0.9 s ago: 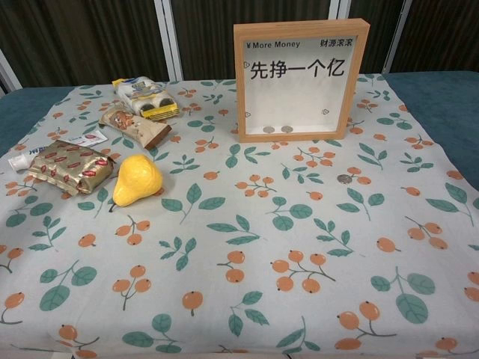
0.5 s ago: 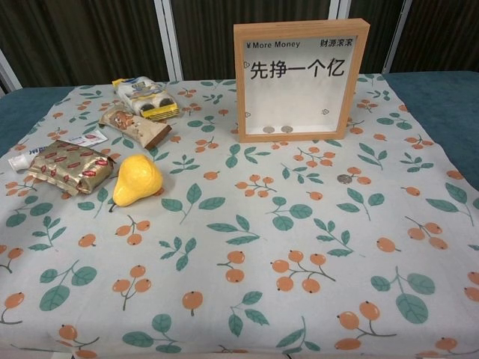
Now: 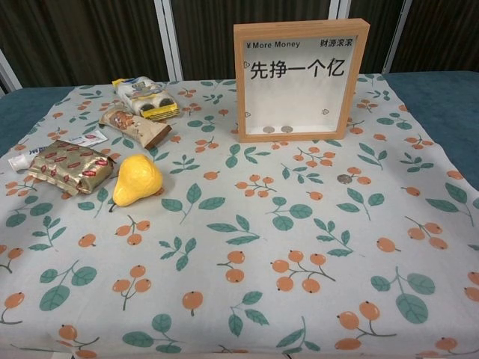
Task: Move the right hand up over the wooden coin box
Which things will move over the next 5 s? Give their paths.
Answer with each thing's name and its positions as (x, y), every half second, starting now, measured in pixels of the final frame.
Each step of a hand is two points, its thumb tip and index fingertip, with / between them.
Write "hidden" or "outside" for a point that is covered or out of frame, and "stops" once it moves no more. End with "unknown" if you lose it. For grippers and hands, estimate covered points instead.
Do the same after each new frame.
right robot hand: outside (437, 162)/(390, 73) (396, 174)/(360, 113) (369, 187)/(347, 153) (359, 188)/(343, 163) (357, 191)/(344, 170) (356, 190)/(344, 173) (354, 189)/(343, 176) (353, 187)/(345, 178) (351, 186)/(345, 179) (348, 185)/(338, 174)

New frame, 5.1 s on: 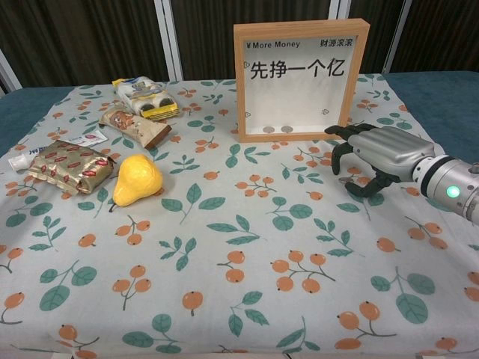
silver coin: (346, 179) (344, 178) (344, 176) (344, 175) (345, 162) (362, 64) hidden hidden (319, 3) (309, 14) (307, 21)
right robot hand: (347, 185)/(336, 173) (344, 182)/(334, 171) (344, 178)/(337, 172) (344, 176)/(341, 172) (346, 164)/(344, 159) (362, 68)/(362, 61) outside outside (321, 6)/(317, 2) (312, 17)/(307, 11) (308, 22)/(304, 15)

